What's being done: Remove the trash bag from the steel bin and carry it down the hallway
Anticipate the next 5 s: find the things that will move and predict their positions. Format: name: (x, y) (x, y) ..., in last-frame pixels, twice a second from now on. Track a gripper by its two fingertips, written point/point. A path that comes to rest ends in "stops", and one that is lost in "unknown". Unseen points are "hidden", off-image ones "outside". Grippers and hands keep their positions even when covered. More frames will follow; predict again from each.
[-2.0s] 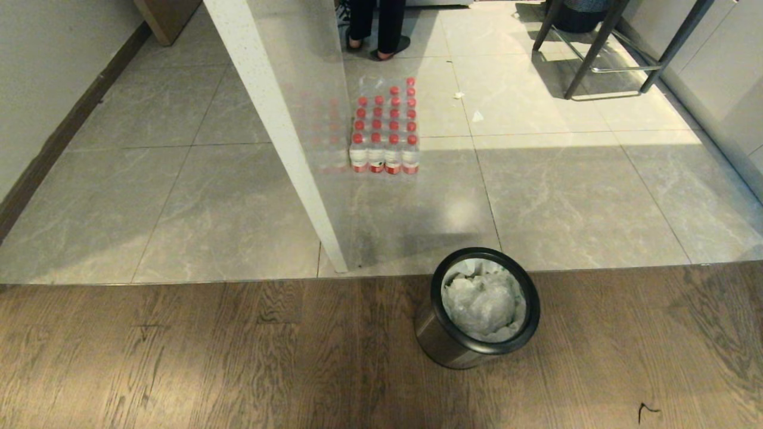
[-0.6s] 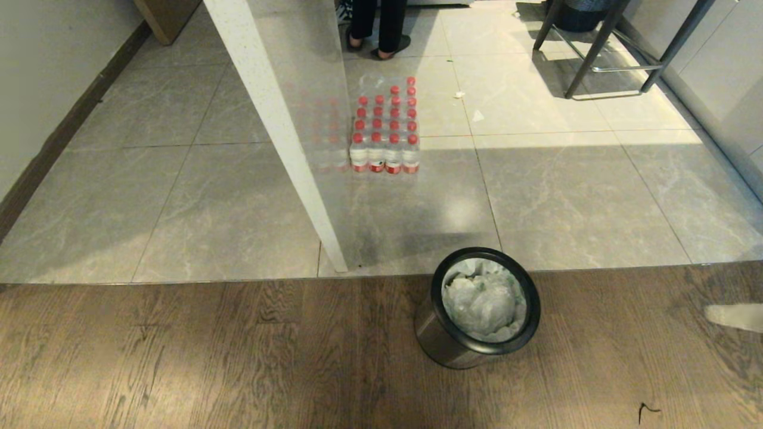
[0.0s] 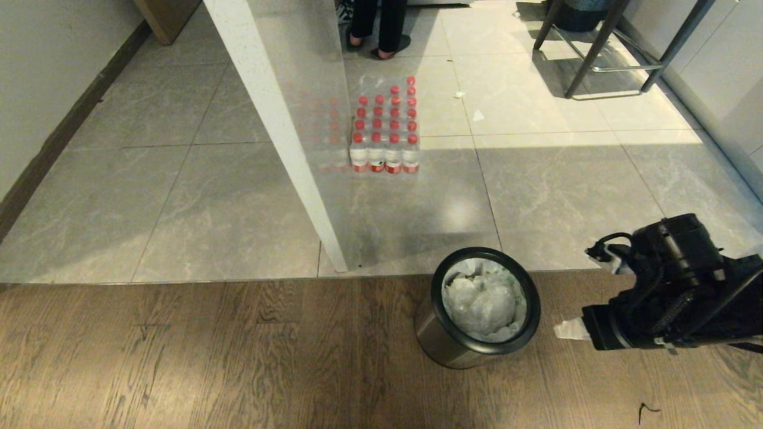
steel bin outer shell with black rim: (476, 309) (476, 309) (476, 309) (483, 309) (497, 305) (540, 288) (645, 294) (681, 273) (676, 303) (647, 318) (676, 304)
white trash bag with green print: (483, 300) (483, 300) (483, 300) (488, 301) (491, 302) (495, 303) (498, 311) stops
robot's right gripper: (556, 328)/(591, 325) (522, 313)/(566, 307) (517, 310)/(558, 305) (528, 304)/(539, 303) (532, 278)/(543, 276) (587, 253)/(600, 251) (751, 256)/outside outside outside (713, 296)/(730, 302) (741, 297)/(755, 304)

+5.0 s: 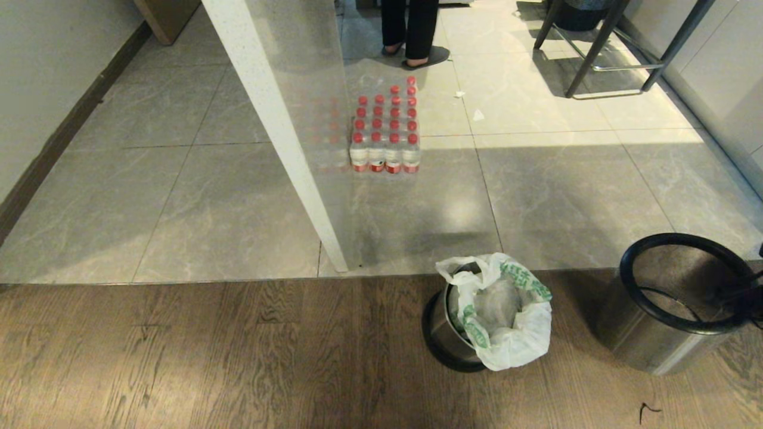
steel bin outer shell with black rim: (676, 304) (662, 303) (646, 301) stops
robot's right gripper: (741, 297)/(755, 304) (714, 302)/(726, 308) (705, 307)/(730, 320) (711, 290)/(761, 311) (660, 285)/(661, 286) (570, 297)/(571, 297) (561, 309)/(562, 309) (537, 321)/(569, 321) (514, 318)/(557, 319) (500, 312)/(546, 313) (486, 307)/(531, 308)

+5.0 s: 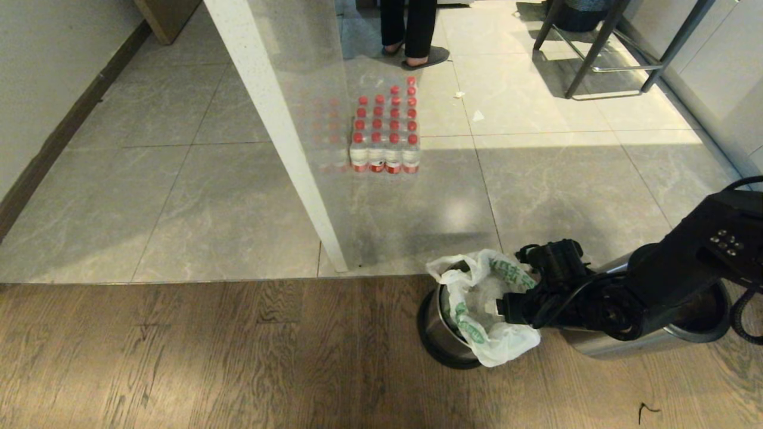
white trash bag with green print: (489, 307) (481, 306) (475, 318) (494, 321) (499, 325) stops
steel inner bucket with black base: (469, 313) (462, 313) (456, 324) (478, 329) stops
robot's right gripper: (486, 307)/(531, 308) (494, 306)/(522, 306) (515, 306)/(517, 306) (534, 308)/(536, 308) (531, 320)/(547, 318) (528, 321)/(566, 318) (525, 314)/(571, 310) (510, 311)/(559, 309) (501, 313)/(550, 311) (489, 313)/(538, 312) (464, 306)/(512, 307)

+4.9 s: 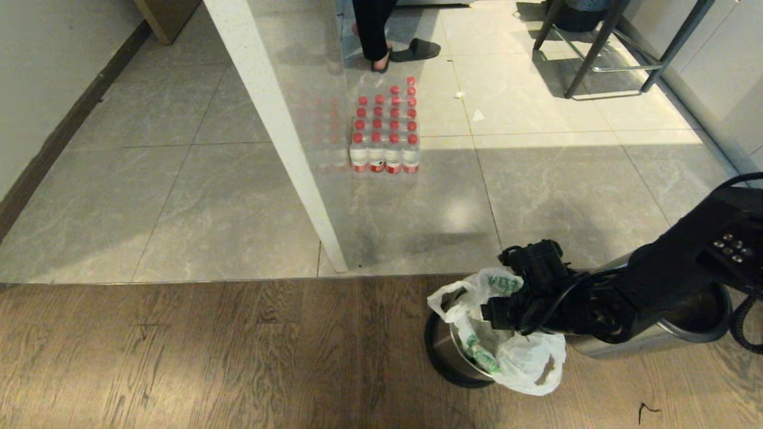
robot's right gripper: (472, 312)/(520, 311) (443, 286)/(488, 289) (443, 278)/(489, 283) (457, 279)/(507, 284) (494, 321)/(551, 322) (484, 328)/(541, 337) (473, 317)/(527, 332) (467, 313)/(519, 330) (459, 298)/(509, 316) (456, 300)/(505, 317) (455, 302)/(503, 318)

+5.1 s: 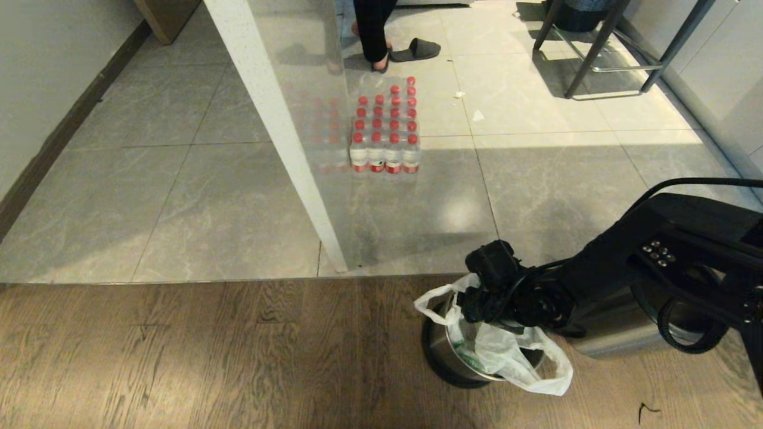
white trash bag with green print: (495, 332) (493, 331) (492, 329) (494, 329) (500, 330) (507, 335) (511, 343) (511, 351) (507, 346) (503, 338) (503, 336)
robot's right gripper: (455, 301)/(503, 317) (456, 300)/(503, 313) (460, 295)/(496, 306) (480, 300)/(481, 300) (485, 287)/(486, 288) (504, 271)/(505, 272) (519, 292)/(520, 292) (512, 324)/(513, 324) (496, 320)/(516, 319) (485, 315)/(527, 312) (490, 332)/(543, 337)

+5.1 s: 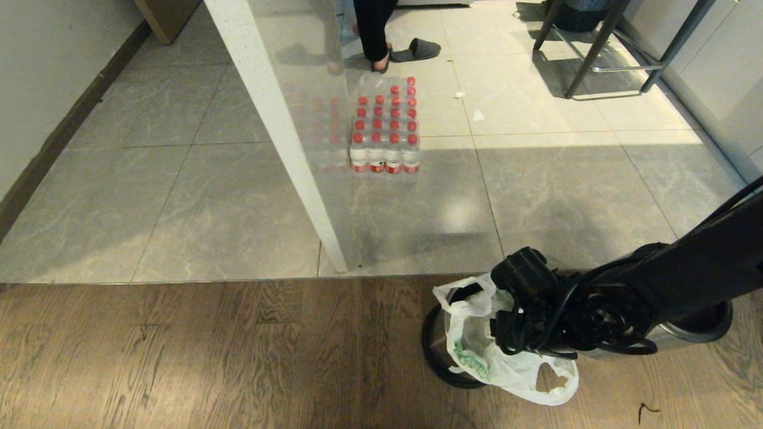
robot's right gripper: (489, 331)/(543, 339) (504, 348)/(564, 372) (500, 334)/(556, 367) (497, 329)/(549, 363) (492, 322)/(542, 356) (486, 304)/(531, 339) (480, 297)/(524, 332) (474, 291)/(517, 325) (469, 298)/(512, 329) (465, 303)/(509, 331) (462, 304)/(507, 326)

